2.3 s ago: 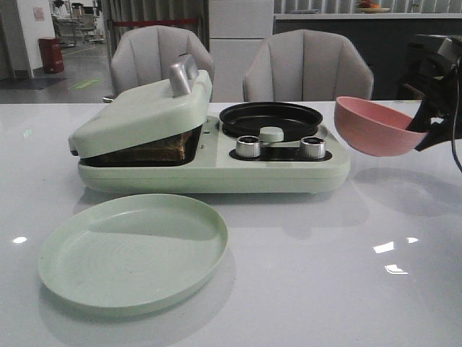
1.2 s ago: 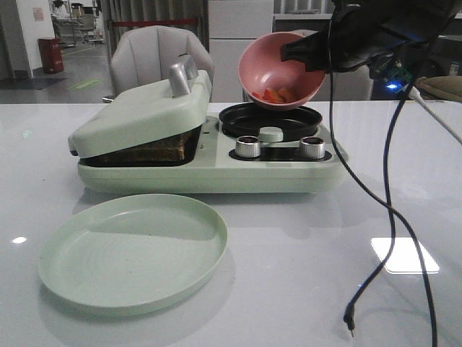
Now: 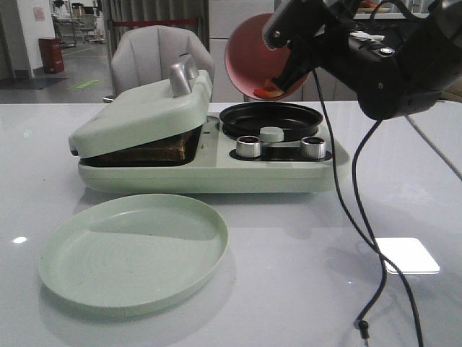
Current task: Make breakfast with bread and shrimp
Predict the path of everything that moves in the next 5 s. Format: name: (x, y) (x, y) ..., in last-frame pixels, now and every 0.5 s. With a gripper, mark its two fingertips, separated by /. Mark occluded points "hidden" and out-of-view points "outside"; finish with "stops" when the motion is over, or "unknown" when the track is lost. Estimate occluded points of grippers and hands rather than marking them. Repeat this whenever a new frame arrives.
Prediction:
pink bowl: (268, 57) (268, 50) (279, 62) (349, 82) (426, 112) (427, 171) (430, 189) stops
orange shrimp: (269, 90) (270, 116) (268, 127) stops
robot's right gripper: (287, 23)/(296, 12) (287, 21)/(296, 11) (305, 67)/(316, 70) (402, 35)/(416, 39) outside outside (456, 164)/outside outside outside outside outside

